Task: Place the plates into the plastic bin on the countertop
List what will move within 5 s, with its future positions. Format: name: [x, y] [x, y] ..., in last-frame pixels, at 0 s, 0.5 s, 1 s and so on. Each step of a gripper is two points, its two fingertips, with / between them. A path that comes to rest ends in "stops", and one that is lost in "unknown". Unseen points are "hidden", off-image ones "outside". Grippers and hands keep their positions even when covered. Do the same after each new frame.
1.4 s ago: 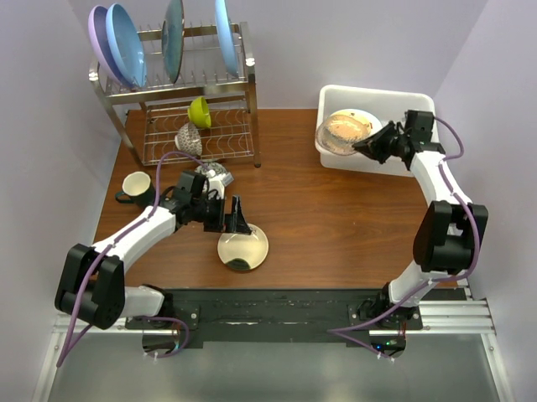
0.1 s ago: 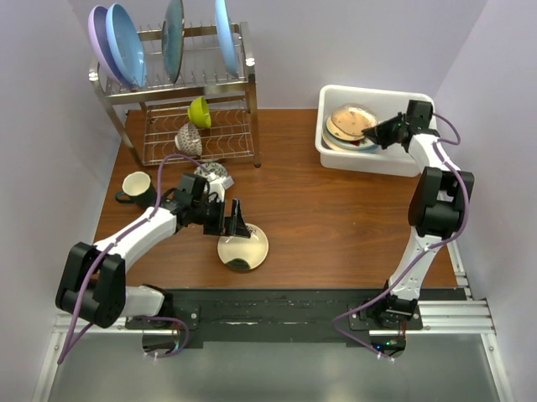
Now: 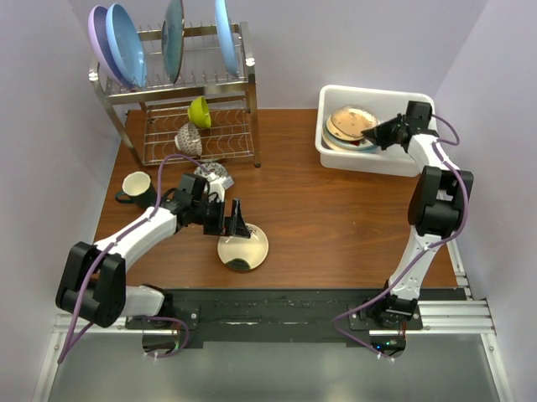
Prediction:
robot's left gripper: [230, 234]/[249, 235] [230, 235]/[249, 236] [230, 235]/[249, 236] [230, 235]/[249, 236] [230, 235]/[249, 236] [224, 233]/[246, 234] [216, 235]/[240, 234] [215, 240]/[236, 237] [219, 247]/[237, 243] [224, 246]/[240, 243] [227, 245]/[242, 243]
robot's right gripper: [364, 134]/[364, 134] [356, 127]/[356, 128] [353, 119]/[358, 136] [355, 115]/[361, 135] [358, 118]/[365, 138] [356, 128]/[365, 147] [321, 164]/[335, 179] [297, 199]/[312, 211] [277, 217]/[291, 227] [269, 233]/[281, 242] [261, 242]/[271, 250]

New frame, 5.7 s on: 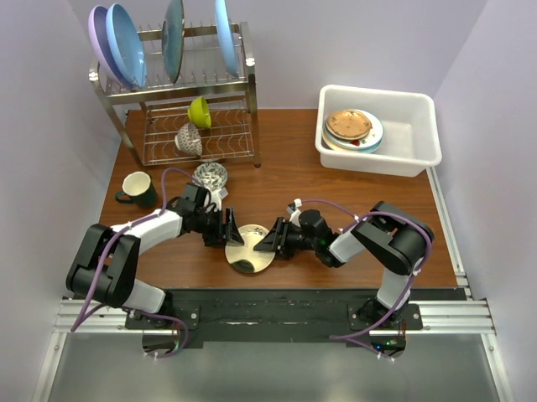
cream plate with dark patch: [250, 249] [250, 250] [251, 251] [259, 254] [266, 251] [277, 239] [290, 224] [296, 198] [305, 163] [320, 140] [336, 125]
robot's left gripper: [229, 245]/[243, 243] [229, 245]/[244, 243] [229, 245]/[247, 242] [226, 244]/[247, 241] [226, 237]/[246, 235] stops
robot's right gripper: [254, 248]/[261, 253] [256, 254]/[260, 256] [258, 256]/[259, 257] [267, 259]/[268, 260] [274, 257]/[275, 258] [285, 246]/[287, 246] [299, 229]/[301, 230] [304, 207]/[305, 208] [310, 170]/[312, 171] [326, 150]/[327, 151] [340, 135]/[341, 136]

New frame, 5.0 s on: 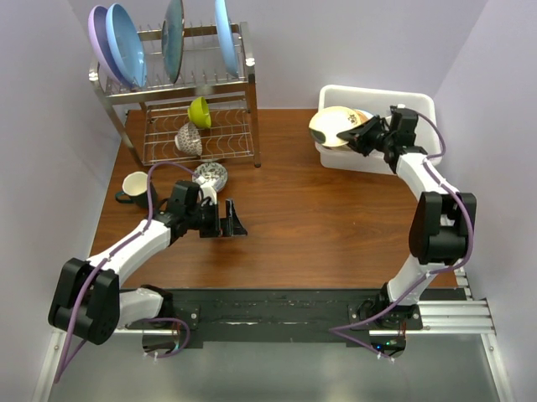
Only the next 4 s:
cream plate with dark patch: [335, 126] [348, 114] [352, 111] [351, 119] stops
robot's right gripper: [339, 136]/[340, 138] [350, 124]/[350, 125] [357, 120]/[358, 121] [354, 128]/[355, 130] [352, 117]/[356, 131] [352, 119]/[358, 135] [355, 132]/[366, 150] [362, 153]/[381, 171] [370, 192]/[395, 208]

